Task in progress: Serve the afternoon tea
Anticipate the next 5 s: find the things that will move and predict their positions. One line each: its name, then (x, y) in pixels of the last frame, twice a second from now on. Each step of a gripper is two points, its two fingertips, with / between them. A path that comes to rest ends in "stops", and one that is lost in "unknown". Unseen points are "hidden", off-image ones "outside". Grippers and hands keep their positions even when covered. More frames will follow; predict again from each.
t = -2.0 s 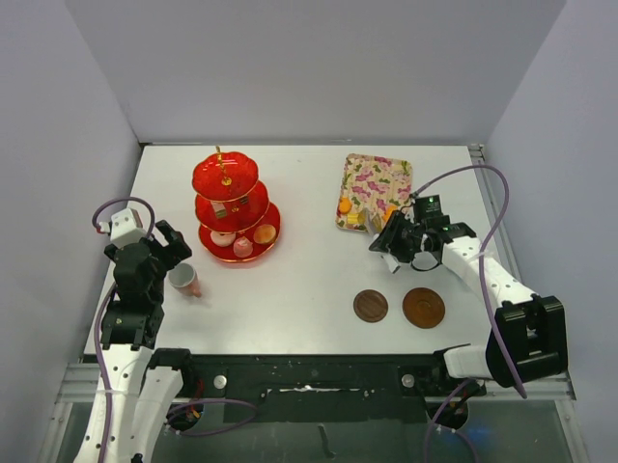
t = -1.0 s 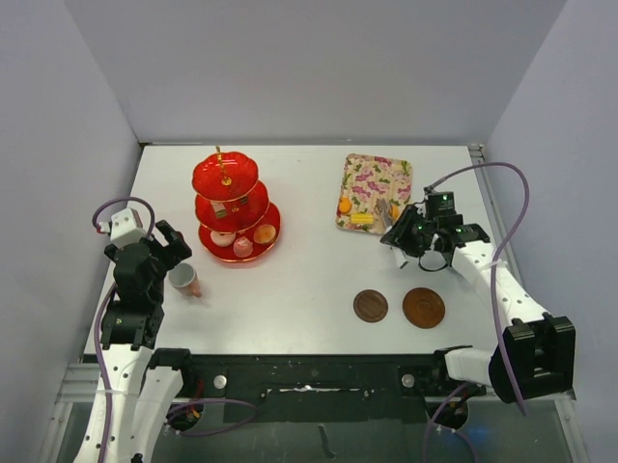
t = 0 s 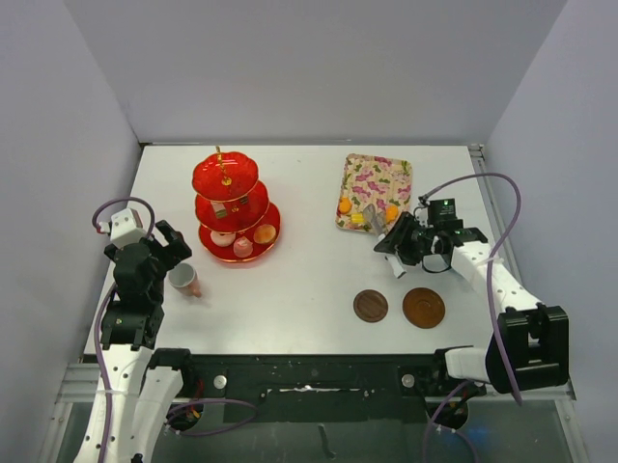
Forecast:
metal serving tongs: (383, 239) (386, 234) (389, 229) (385, 232) (380, 235) (388, 231) (400, 227) (392, 233) (384, 240) (380, 237) (377, 234)
robot's right gripper: (377, 249)/(386, 256) (381, 251)/(391, 258) (381, 238)/(391, 244) (377, 249)/(387, 256) (372, 245)/(380, 251) (373, 241)/(381, 247) (389, 234)/(396, 240) (380, 240)/(388, 246) (375, 250)/(385, 258) (370, 244)/(378, 252) (368, 241)/(374, 248)

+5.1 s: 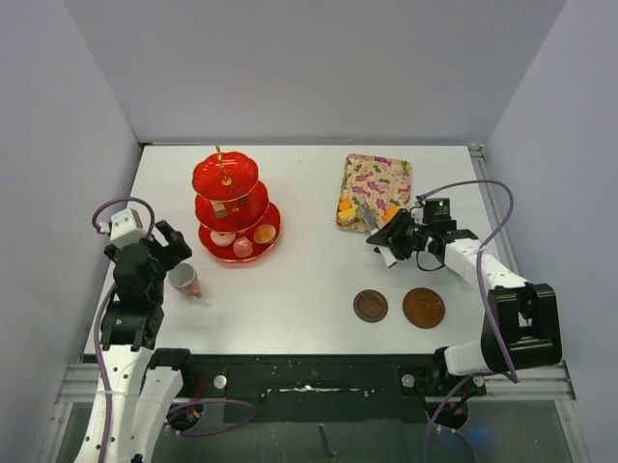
metal serving tongs: (377, 233) (378, 234) (379, 235) (376, 235) (372, 234) (374, 234) (376, 231) (380, 223) (384, 215) (363, 209) (336, 212)
yellow cake slice: (349, 214) (349, 216) (349, 218) (348, 218) (348, 218) (348, 216) (351, 215) (361, 214) (370, 212) (347, 203) (316, 204)
robot's right gripper: (368, 241)/(374, 248) (385, 233)/(391, 239) (374, 242)/(382, 249) (369, 245)/(378, 252) (364, 245)/(372, 253) (362, 243)/(368, 250) (380, 234)/(388, 239) (388, 231)/(398, 234) (379, 226)/(388, 228) (369, 220)/(379, 221) (312, 234)/(322, 233)

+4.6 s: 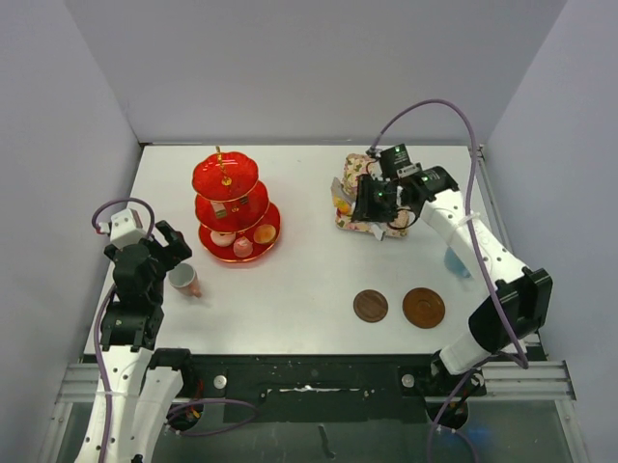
metal serving tongs: (356, 208) (330, 214) (303, 219) (276, 225) stops
yellow cake slice: (340, 201) (309, 205) (278, 209) (247, 213) (243, 220) stops
robot's right gripper: (354, 220)/(364, 221) (301, 237)/(311, 236) (277, 241)/(287, 240) (271, 236)/(281, 236) (267, 240)/(276, 240) (267, 240)/(277, 240) (267, 238)/(278, 237) (267, 237)/(278, 237) (267, 240)/(278, 239) (271, 239)/(284, 238) (268, 243)/(279, 241)

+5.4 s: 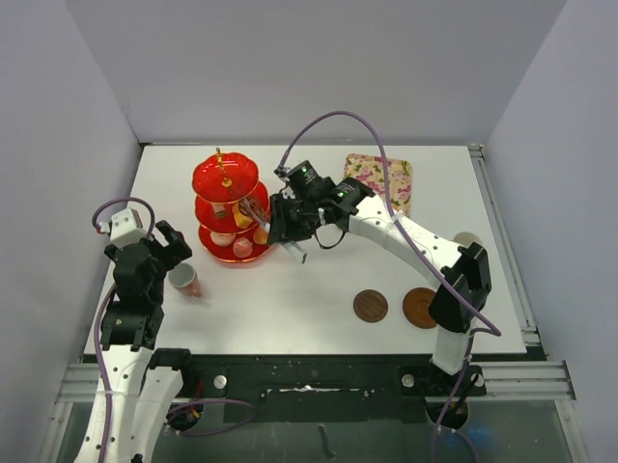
metal serving tongs: (272, 229) (271, 230) (269, 231) (277, 227) (284, 227) (343, 227) (405, 227) (409, 230) (407, 230) (407, 226) (407, 222)
robot's right gripper: (269, 244)/(279, 242) (269, 245)/(279, 243) (266, 244)/(276, 242) (274, 240)/(284, 240) (281, 240)/(291, 239) (336, 233)/(345, 234) (400, 236)/(410, 240) (401, 242)/(412, 246) (401, 241)/(412, 244) (401, 232)/(412, 236) (400, 231)/(412, 234)

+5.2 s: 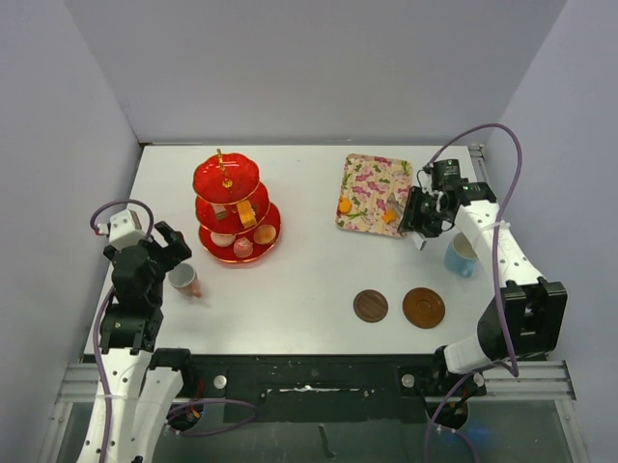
metal serving tongs: (407, 221) (404, 222) (401, 222) (398, 223) (397, 224) (394, 223) (388, 219) (381, 214) (370, 200) (338, 177) (285, 176)
orange fish-shaped pastry: (389, 215) (388, 215) (388, 214) (387, 215) (386, 216) (382, 215) (374, 210) (367, 205) (352, 191) (314, 160) (255, 161)
robot's right gripper: (400, 231)/(412, 234) (397, 237)/(410, 241) (393, 236)/(405, 238) (391, 235)/(404, 237) (389, 235)/(403, 237) (389, 234)/(401, 236) (388, 228)/(400, 230) (378, 225)/(389, 227) (365, 214)/(377, 216) (336, 191)/(348, 192) (283, 189)/(295, 188)

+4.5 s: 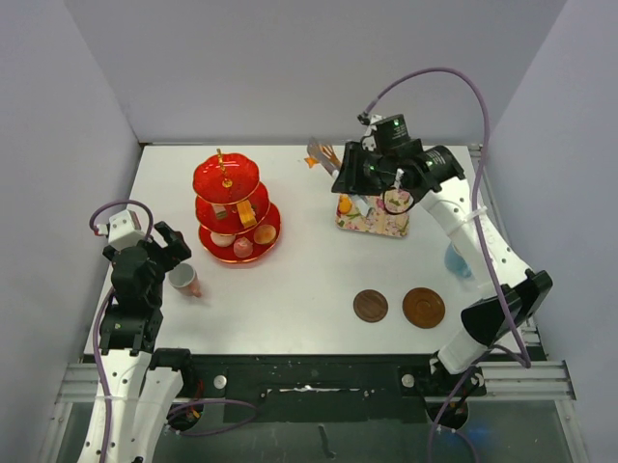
metal serving tongs: (337, 176) (282, 176) (273, 180) (267, 183) (268, 185) (268, 185) (268, 185) (300, 170) (365, 191) (374, 204) (372, 211)
orange fish-shaped pastry: (313, 159) (253, 161) (243, 168) (237, 173) stops
robot's right gripper: (334, 190)/(345, 191) (281, 190)/(293, 189) (266, 198)/(278, 197) (266, 200)/(278, 199) (267, 204)/(278, 202) (266, 205)/(278, 203) (267, 202)/(279, 200) (292, 187)/(305, 186) (358, 202)/(369, 203) (369, 218)/(380, 219) (365, 225)/(376, 226)

